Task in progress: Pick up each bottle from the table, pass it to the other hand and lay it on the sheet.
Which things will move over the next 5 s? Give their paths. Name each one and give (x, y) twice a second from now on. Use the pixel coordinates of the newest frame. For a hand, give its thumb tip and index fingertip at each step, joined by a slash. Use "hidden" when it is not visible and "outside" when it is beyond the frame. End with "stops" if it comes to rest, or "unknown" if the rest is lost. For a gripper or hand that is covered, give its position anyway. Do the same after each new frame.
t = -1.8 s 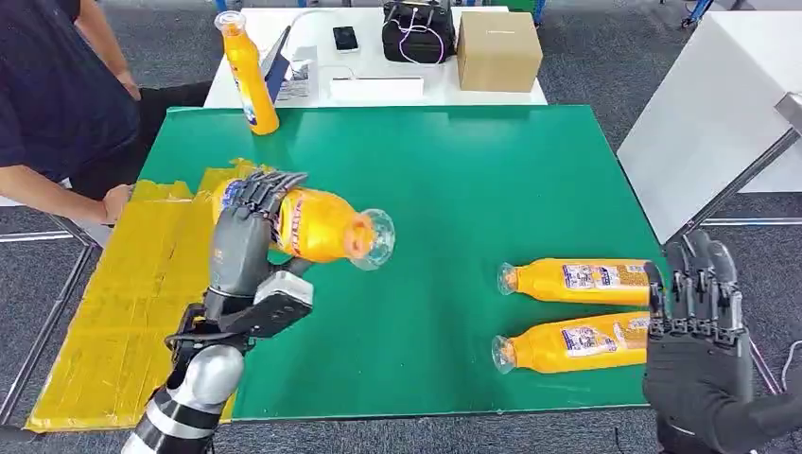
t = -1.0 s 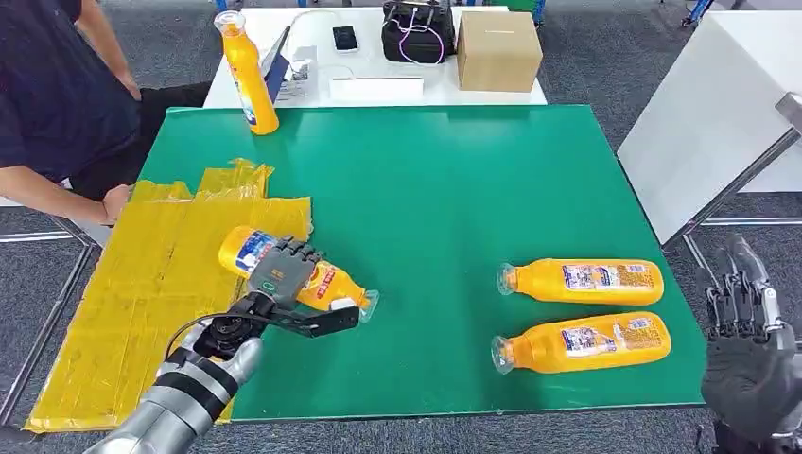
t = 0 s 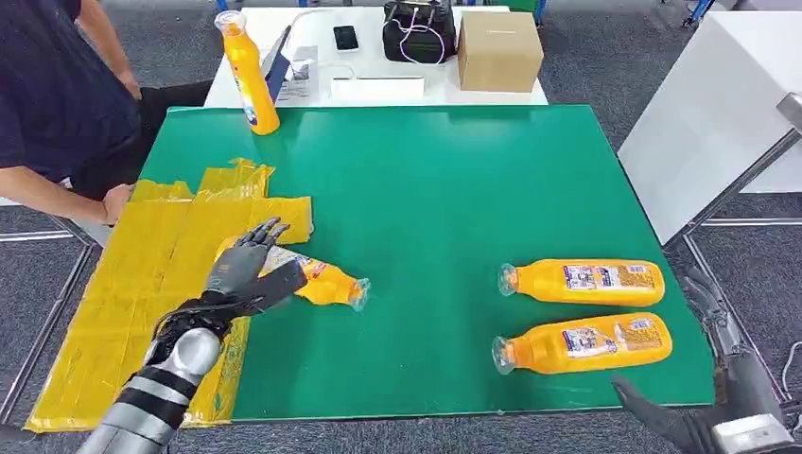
orange juice bottle: (291, 273) (302, 251) (307, 235) (269, 221) (232, 208) (198, 181) (178, 100) (203, 86) (209, 83) stops
orange juice bottle: (584, 342) (584, 342) (584, 342) (584, 342) (584, 342) (583, 344) (578, 353) (571, 352) (556, 301) (542, 248) (528, 197)
left robot hand: (296, 271)/(289, 226) (271, 276)/(247, 196) (242, 261)/(257, 192) (249, 249)/(264, 182) (255, 238)/(272, 172) (261, 226)/(279, 162) (261, 215)/(281, 148) (267, 208)/(290, 139) (272, 234)/(290, 167) (302, 249)/(305, 171) (339, 259)/(324, 166)
right robot hand: (617, 381)/(688, 278) (634, 414)/(682, 316) (654, 391)/(678, 309) (634, 372)/(658, 300) (615, 352)/(638, 291) (597, 341)/(618, 289) (586, 368)/(600, 318) (582, 373)/(597, 331) (562, 349)/(591, 297) (535, 303)/(578, 251) (506, 253)/(564, 204)
human hand on the left: (133, 187)/(125, 212) (120, 115)/(132, 125) (251, 192)/(248, 216) (220, 182)/(215, 209) (189, 173)/(182, 201) (168, 159)/(163, 187) (188, 125)/(202, 145) (213, 118)/(229, 140) (160, 152)/(161, 175) (141, 171)/(137, 192) (135, 183)/(129, 203)

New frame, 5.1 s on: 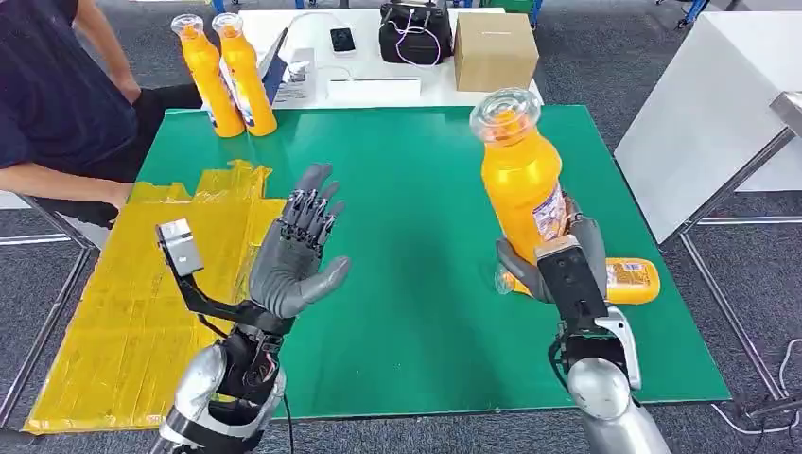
orange juice bottle: (525, 187) (458, 196) (411, 192) (400, 188) (386, 211) (381, 226) (376, 241) (374, 248) (369, 235) (292, 202) (270, 226)
left robot hand: (346, 261)/(328, 166) (364, 263)/(348, 168) (381, 266)/(361, 169) (391, 263)/(355, 166) (396, 268)/(351, 186) (397, 264)/(364, 196) (398, 259)/(377, 205) (401, 258)/(385, 210) (398, 246)/(380, 196) (328, 209)/(296, 155) (306, 240)/(291, 193)
right robot hand: (500, 243)/(561, 194) (452, 251)/(499, 198) (411, 252)/(451, 192) (399, 250)/(441, 189) (385, 261)/(420, 197) (386, 272)/(414, 207) (387, 283)/(407, 218) (389, 289)/(406, 223) (384, 305)/(411, 230) (411, 337)/(442, 261) (507, 328)/(538, 254)

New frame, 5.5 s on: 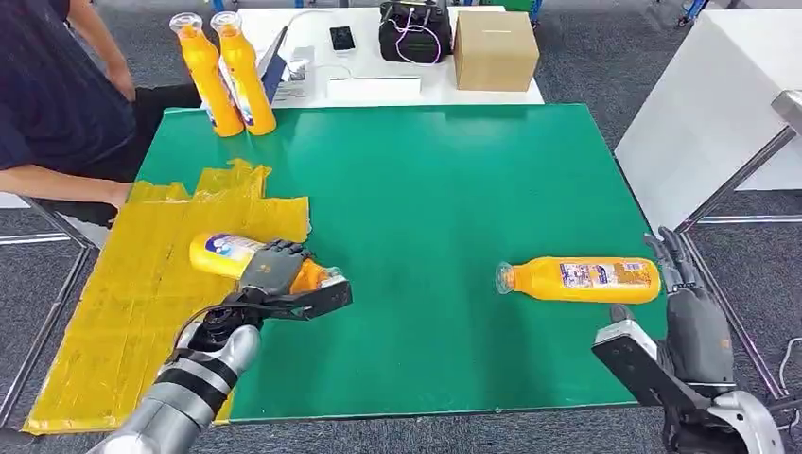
orange juice bottle: (266, 265) (241, 270) (241, 288) (230, 272) (173, 195) (155, 103) (180, 84) stops
orange juice bottle: (583, 280) (583, 280) (583, 280) (583, 280) (583, 280) (583, 280) (582, 279) (580, 277) (577, 275) (562, 267) (547, 243)
left robot hand: (301, 288)/(309, 252) (283, 283)/(288, 240) (320, 290)/(305, 236) (310, 254)/(307, 218) (291, 224)/(310, 196) (293, 219)/(317, 184) (293, 218)/(318, 182) (293, 218)/(319, 182) (293, 214)/(320, 175) (291, 218)/(321, 178) (288, 233)/(320, 191)
right robot hand: (617, 309)/(648, 237) (647, 321)/(706, 252) (689, 319)/(739, 261) (684, 315)/(733, 261) (644, 295)/(679, 242) (610, 283)/(639, 236) (599, 293)/(617, 246) (596, 296)/(610, 252) (593, 295)/(604, 254) (572, 300)/(589, 259) (542, 296)/(574, 258)
human hand on the left: (134, 186)/(128, 206) (142, 155)/(139, 171) (167, 211)/(175, 227) (188, 239)/(172, 263) (155, 186)/(163, 206) (151, 122)/(180, 142) (173, 108)/(197, 123) (135, 126)/(143, 144) (137, 189)/(130, 208) stops

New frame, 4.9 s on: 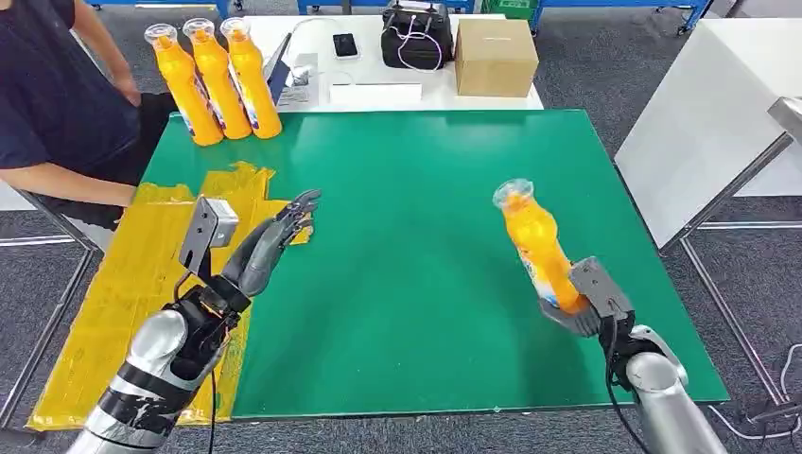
orange juice bottle: (541, 251) (570, 212) (495, 198) (414, 201) (391, 229) (384, 237) (384, 244) (396, 254) (405, 261) (409, 267) (407, 270)
left robot hand: (288, 231)/(320, 192) (286, 241)/(322, 187) (342, 250)/(352, 181) (399, 275)/(372, 186) (396, 268)/(360, 193) (398, 264)/(362, 182) (404, 267)/(373, 184) (416, 283)/(397, 206) (426, 296)/(416, 224) (430, 301)/(420, 229) (429, 303)/(417, 232)
right robot hand: (543, 303)/(570, 263) (540, 266)/(591, 238) (467, 256)/(516, 223) (412, 260)/(444, 208) (387, 283)/(417, 231) (382, 287)/(409, 239) (380, 290)/(406, 245) (381, 295)/(411, 248) (382, 299)/(415, 251) stops

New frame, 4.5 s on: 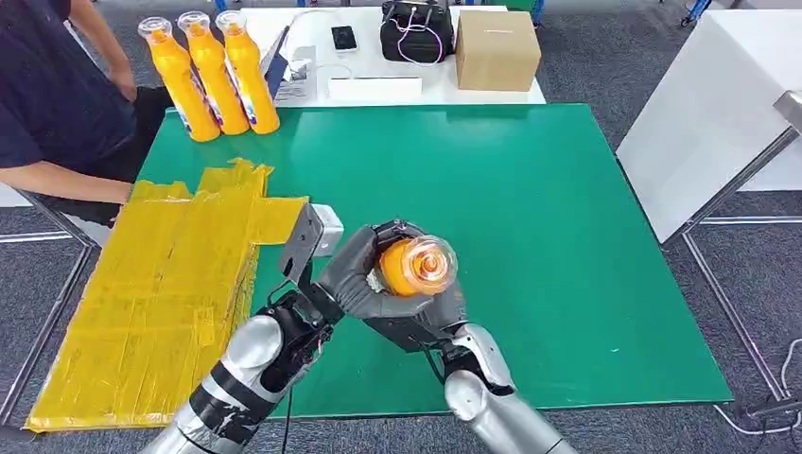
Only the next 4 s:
orange juice bottle: (409, 267) (407, 270) (409, 267) (346, 220) (289, 206) (239, 240) (236, 250) (243, 257) (243, 257)
left robot hand: (430, 301)/(420, 229) (429, 303)/(417, 232) (424, 306)/(424, 235) (361, 257)/(377, 202) (311, 239)/(332, 197) (281, 265)/(292, 231) (283, 278)/(293, 246) (325, 302)/(330, 242) (328, 270)/(345, 209)
right robot hand: (382, 300)/(415, 253) (382, 301)/(415, 255) (381, 302)/(415, 255) (378, 312)/(400, 253) (396, 314)/(412, 246) (446, 305)/(465, 232) (493, 314)/(518, 231) (510, 315)/(536, 231) (538, 320)/(569, 233)

